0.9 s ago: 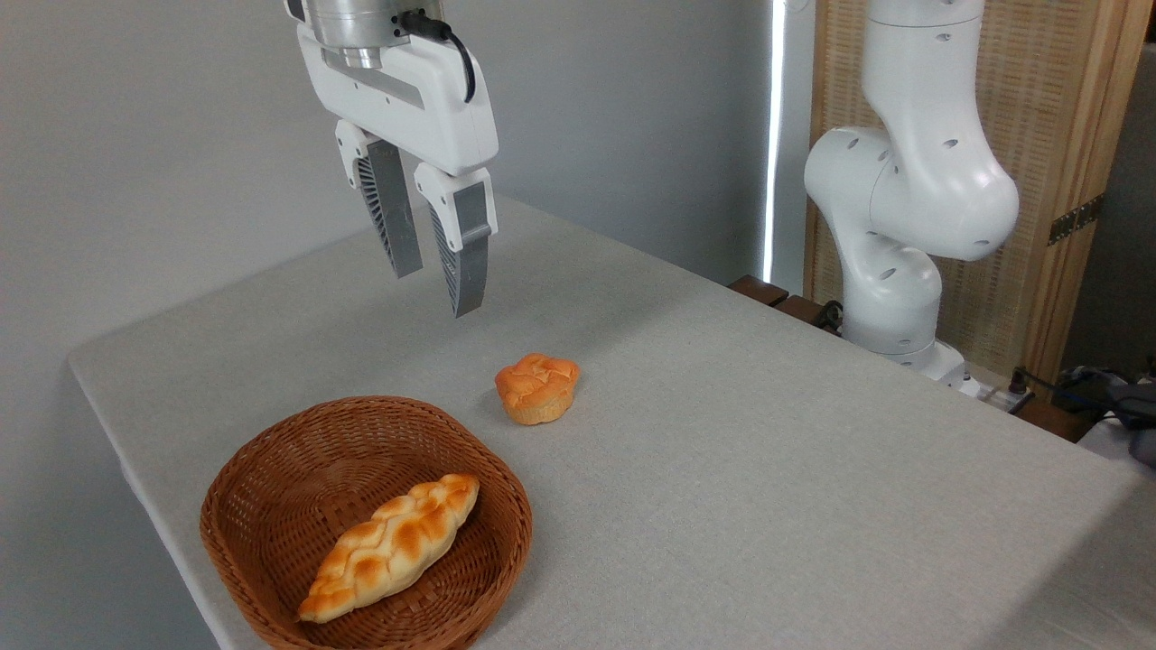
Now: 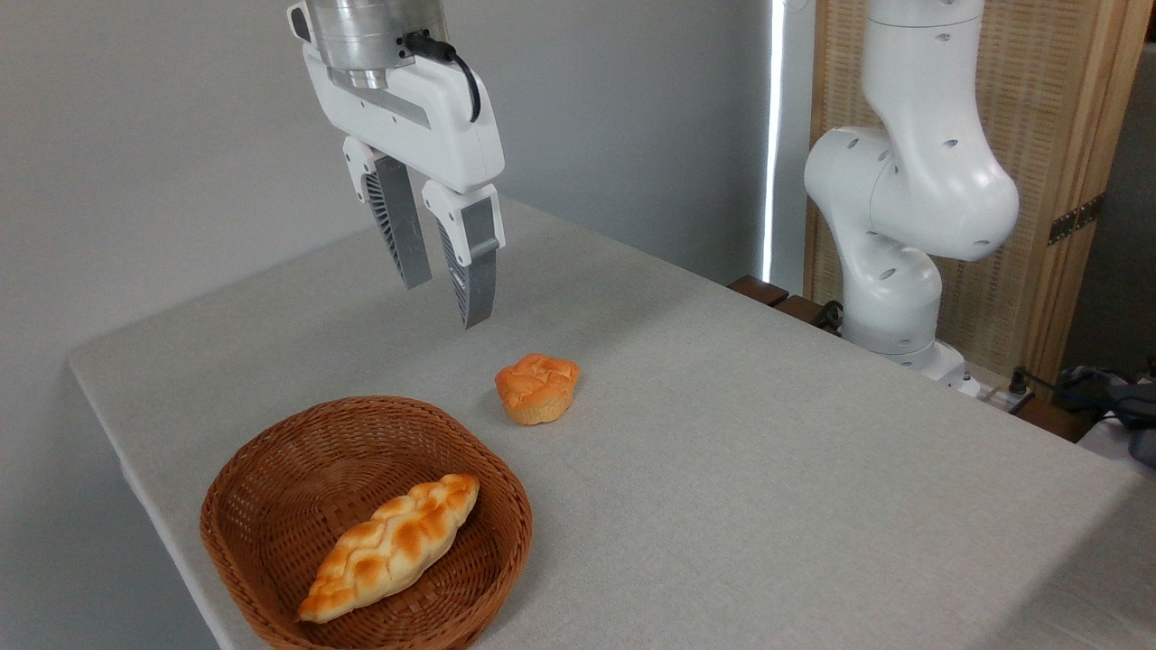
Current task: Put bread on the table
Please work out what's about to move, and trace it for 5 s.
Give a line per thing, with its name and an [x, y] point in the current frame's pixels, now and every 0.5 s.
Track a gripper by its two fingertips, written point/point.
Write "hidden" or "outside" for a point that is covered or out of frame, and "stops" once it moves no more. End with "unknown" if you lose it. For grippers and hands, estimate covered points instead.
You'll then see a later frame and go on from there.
braided bread loaf: [392, 547] [392, 547] [392, 547] [391, 549] [390, 550] [389, 551] [381, 524] [396, 466] [479, 417] [580, 414] [588, 433]
robot gripper: [419, 283]/[475, 323] [396, 330]/[450, 374] [365, 441]/[423, 491] [369, 469]/[423, 520] [372, 498]/[423, 548] [381, 520]/[416, 555] [377, 498]/[397, 517] [388, 437]/[405, 448] [474, 386]/[490, 395] [568, 373]/[588, 385] [511, 331]/[549, 353]

